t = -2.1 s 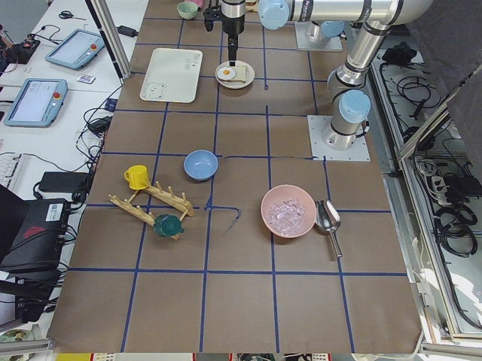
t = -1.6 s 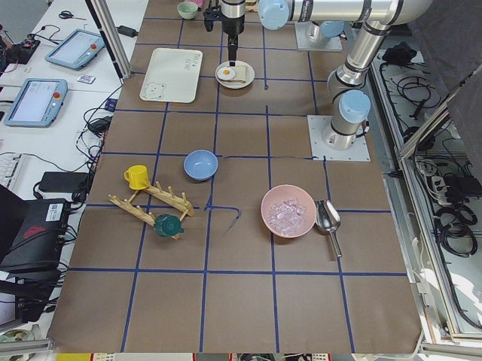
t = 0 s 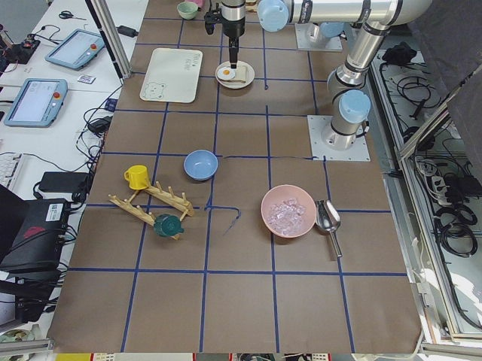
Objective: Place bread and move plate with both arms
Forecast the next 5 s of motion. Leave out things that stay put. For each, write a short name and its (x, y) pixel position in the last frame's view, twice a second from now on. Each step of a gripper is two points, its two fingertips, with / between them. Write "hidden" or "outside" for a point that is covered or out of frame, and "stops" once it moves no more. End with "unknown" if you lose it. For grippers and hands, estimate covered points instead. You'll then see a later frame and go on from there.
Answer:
robot's right gripper: outside outside outside outside outside outside (242, 2)/outside (244, 4)/outside (245, 4)/(246, 0) (245, 1)/(245, 1) outside

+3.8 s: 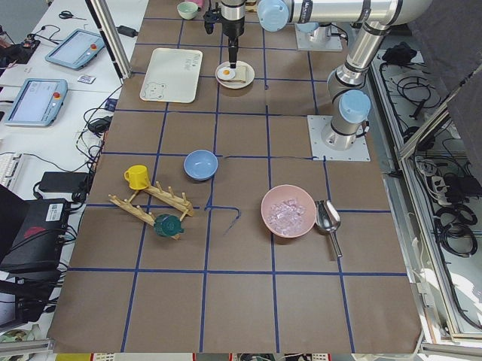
bread slice with brown crust: hidden hidden hidden hidden hidden hidden (233, 51) (233, 57) (233, 63) (235, 68) (235, 71)
robot's right gripper: (244, 4)/outside (245, 2)/(245, 2) outside outside outside (236, 26)/(236, 26) (234, 50)/(234, 49) (232, 60)/(232, 60) (235, 63)/(235, 62) (239, 69)/(239, 68) (237, 70)/(237, 70)

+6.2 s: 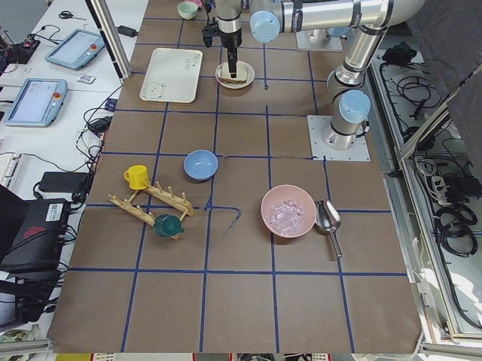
bread slice with brown crust: (234, 73) (234, 73) (234, 73) (234, 73) (234, 73) (234, 73) (233, 71) (228, 65) (218, 61) (200, 60) (183, 60)
round cream plate: (235, 74) (235, 74) (235, 74) (235, 74) (235, 74) (235, 74) (234, 73) (229, 67) (219, 63) (201, 63) (184, 63)
robot's left gripper: (234, 78)/(234, 63) (233, 80)/(232, 64) (234, 84)/(234, 68) (235, 89)/(236, 78) (235, 92)/(235, 85) (235, 92)/(236, 86) (233, 88)/(233, 87) (229, 80)/(229, 79) (220, 74)/(220, 73) (198, 70)/(198, 69) (185, 76)/(185, 76)
robot's right gripper: (227, 43)/(228, 31) (233, 13)/(233, 1) (230, 0)/outside outside outside stops

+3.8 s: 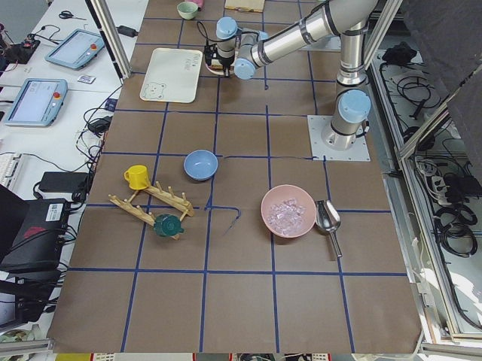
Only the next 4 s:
bread slice with brown crust: (224, 61) (206, 61) (188, 60) (181, 62) (178, 65) stops
round cream plate: (225, 63) (207, 63) (189, 63) (182, 65) (179, 68) stops
robot's left gripper: (226, 76)/(226, 75) (205, 70)/(205, 69) (189, 74)/(188, 73) (179, 80)/(179, 79) (177, 84)/(177, 76) (182, 82)/(181, 66) (197, 72)/(198, 58) (222, 62)/(223, 47) (236, 69)/(237, 54)

